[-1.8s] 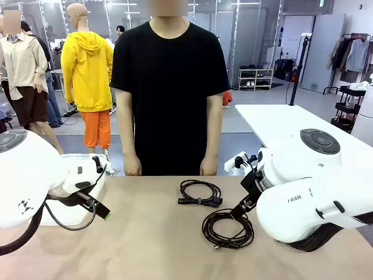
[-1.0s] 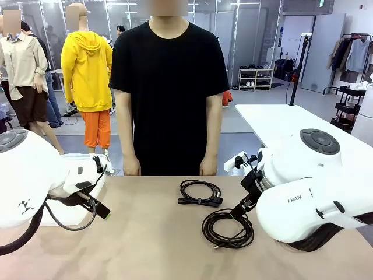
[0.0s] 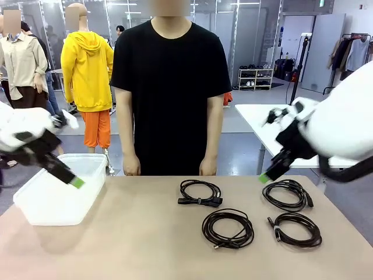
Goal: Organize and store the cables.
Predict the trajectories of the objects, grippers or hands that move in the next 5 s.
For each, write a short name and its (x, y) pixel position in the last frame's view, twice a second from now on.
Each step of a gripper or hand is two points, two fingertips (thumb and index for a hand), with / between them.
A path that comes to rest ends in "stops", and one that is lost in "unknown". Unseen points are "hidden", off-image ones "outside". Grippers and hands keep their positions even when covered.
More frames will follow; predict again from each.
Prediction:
coiled black power cable: (287, 195) (287, 195) (287, 195) (287, 195) (287, 195) (281, 187) (268, 164) (244, 146) (216, 131) (237, 117) (252, 115)
hand on the left: (139, 176)/(135, 181) (138, 175)/(134, 181) (139, 176)/(135, 181) (154, 176)/(150, 181) (169, 176)/(165, 181) (180, 175)/(176, 181) (184, 174)/(181, 180) (200, 159)/(199, 166) (231, 127)/(234, 136) (252, 113)/(255, 118) (270, 111)/(273, 118)
hand on the right: (200, 175)/(205, 181) (199, 175)/(203, 181) (198, 175)/(202, 181) (234, 182)/(242, 186) (271, 190)/(281, 192) (284, 186)/(295, 189) (260, 165)/(269, 173) (237, 144)/(244, 154) (223, 124)/(229, 130) (241, 109)/(248, 114) (255, 105)/(262, 108)
robot's left gripper: (80, 185)/(68, 171) (7, 171)/(5, 154) outside outside outside outside outside outside (11, 171)/(5, 154) (79, 178)/(72, 156) (103, 189)/(97, 167)
robot's right gripper: (276, 163)/(264, 179) (335, 160)/(329, 175) (372, 167)/(364, 178) (369, 168)/(360, 179) stops

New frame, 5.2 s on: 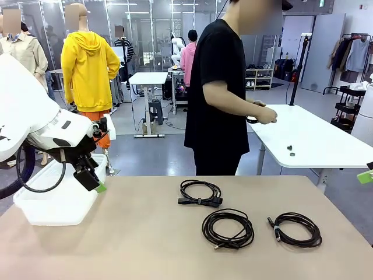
coiled black power cable: (255, 114) (256, 113) (256, 112) (254, 112) (253, 113) (252, 114) (249, 115) (262, 110) (275, 106) (267, 107) (264, 108)
hand on the left: (273, 112)/(276, 120) (278, 107)/(281, 114) (277, 109)/(280, 115) (276, 110)/(279, 117) (277, 112)/(279, 119) (278, 114)/(280, 121) (288, 147)/(293, 148) (283, 120)/(286, 123) (278, 92)/(279, 97) (273, 94)/(274, 100) (269, 95)/(270, 100)
hand on the right: (258, 104)/(265, 107) (260, 104)/(267, 108) (262, 104)/(270, 107) (264, 106)/(273, 108) (264, 106)/(272, 109) (261, 107)/(269, 110) (247, 110)/(252, 115) (256, 101)/(262, 106) (266, 92)/(272, 96) (261, 93)/(268, 96) (258, 93)/(266, 96)
robot's left gripper: (103, 189)/(97, 166) (106, 186)/(102, 163) (160, 178)/(164, 157) (188, 179)/(192, 160) (192, 193)/(194, 176) (193, 192)/(196, 174) (204, 193)/(206, 176) (204, 202)/(205, 186) (204, 208)/(203, 194) (202, 205)/(202, 201) (203, 204)/(203, 200)

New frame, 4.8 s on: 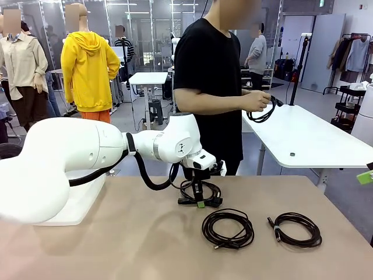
black power cable with grey strap: (200, 194) (198, 185) (195, 177) (181, 187) (181, 187) (167, 176) (123, 157) (82, 146) (67, 170) (64, 187) (64, 193)
coiled black power cable: (262, 108) (266, 107) (270, 106) (274, 100) (274, 103) (273, 104) (271, 106) (268, 108) (264, 106) (261, 105) (259, 104)
hand on the left: (269, 96)/(270, 101) (268, 94)/(270, 99) (266, 92)/(270, 97) (270, 93)/(273, 99) (272, 91)/(274, 98) (273, 94)/(276, 101) (272, 96)/(275, 101) (271, 96)/(273, 100) (271, 89)/(275, 94) (271, 86)/(275, 91) (271, 86)/(275, 90)
hand on the right: (258, 93)/(266, 96) (258, 92)/(266, 95) (259, 92)/(266, 94) (263, 87)/(271, 87) (265, 89)/(272, 90) (266, 89)/(273, 90) (266, 89)/(275, 91) (267, 90)/(277, 92) (266, 89)/(275, 92) (261, 86)/(270, 90) (258, 85)/(268, 89)
robot's left gripper: (202, 203)/(202, 202) (206, 197)/(206, 194) (198, 185)/(198, 182) (183, 195)/(183, 191) (183, 196)/(183, 192) (178, 190)/(178, 187) (123, 162)/(125, 158) (80, 156)/(81, 151) (65, 176)/(66, 172) (63, 194)/(65, 187) (64, 194)/(67, 183)

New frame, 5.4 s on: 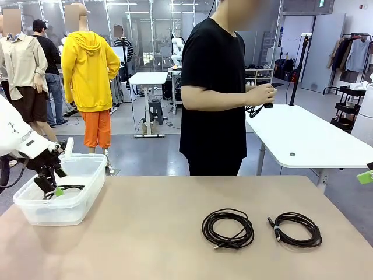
hand on the left: (271, 85)/(276, 90) (272, 86)/(276, 91) (273, 88)/(277, 92) (274, 89)/(278, 93) (274, 90)/(279, 95) (274, 91)/(280, 96) (272, 93)/(277, 102) (274, 95)/(280, 102) (274, 95)/(279, 103) (273, 95)/(279, 104) (273, 101)/(277, 109)
hand on the right: (255, 83)/(268, 88) (260, 86)/(269, 88) (264, 86)/(272, 88) (265, 87)/(273, 90) (265, 88)/(273, 91) (264, 89)/(273, 92) (269, 91)/(277, 98) (269, 95)/(279, 101) (268, 96)/(278, 102) (268, 96)/(278, 103) (271, 100)/(278, 109)
robot's left gripper: (61, 193)/(65, 176) (61, 194)/(65, 176) (61, 194)/(65, 176) (62, 181)/(62, 164) (48, 192)/(44, 177) (28, 202)/(22, 188) (34, 204)/(29, 189) stops
robot's right gripper: (370, 169)/(361, 180) (370, 169)/(361, 180) (370, 169)/(361, 180) (370, 169)/(361, 180) (370, 169)/(361, 180) (370, 169)/(361, 180) (370, 169)/(361, 180) (342, 173)/(327, 182) (322, 157)/(303, 166) (320, 139)/(300, 146) (346, 145)/(331, 151)

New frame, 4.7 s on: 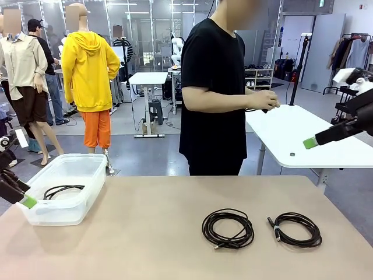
coiled black power cable: (256, 106) (258, 109) (264, 111) (260, 114) (255, 118) (247, 129) (202, 166) (187, 196) stops
hand on the left: (273, 95)/(279, 104) (272, 104)/(276, 113) (276, 106)/(276, 116) (268, 110)/(266, 118) (259, 115)/(254, 122) (240, 118)/(236, 129) (192, 162)/(186, 167) (174, 195)/(167, 201) (187, 194)/(177, 203) (199, 193)/(187, 204) (194, 187)/(184, 197)
hand on the right: (268, 96)/(278, 104) (272, 102)/(279, 113) (269, 104)/(278, 107) (266, 108)/(275, 112) (262, 113)/(271, 117) (251, 123)/(265, 127) (215, 149)/(211, 155) (232, 152)/(231, 157) (235, 154)/(235, 159) (237, 157)/(239, 162) (238, 157)/(239, 163)
robot's right gripper: (326, 139)/(307, 144) (365, 150)/(351, 159) outside/(367, 168) stops

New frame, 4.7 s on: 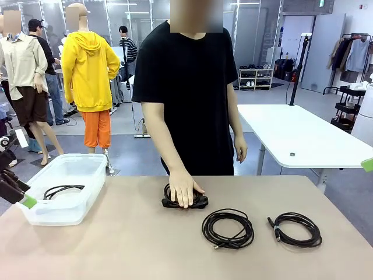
hand on the left: (204, 192)/(191, 205) (187, 183)/(179, 192) (180, 176)/(175, 182) (187, 172)/(182, 177) (194, 168)/(190, 171) (196, 166)/(191, 169) (189, 169)/(185, 171) (183, 171)/(179, 173) (179, 172)/(175, 174) (180, 173)/(176, 176) (182, 173)/(178, 176)
hand on the right: (238, 157)/(241, 163) (237, 157)/(237, 162) (239, 160)/(239, 164) (245, 165)/(246, 170) (251, 170)/(254, 175) (256, 173)/(259, 178) (256, 173)/(259, 178) (250, 173)/(253, 179) (245, 173)/(248, 179) (247, 173)/(251, 178) (250, 173)/(254, 178)
robot's left gripper: (33, 204)/(29, 190) (33, 204)/(29, 190) (63, 193)/(62, 176) (129, 193)/(132, 173) (139, 195)/(142, 175) (140, 196)/(144, 176) (140, 196)/(144, 176) (148, 190)/(150, 171) (161, 187)/(161, 172) (175, 199)/(174, 184) (187, 204)/(183, 190)

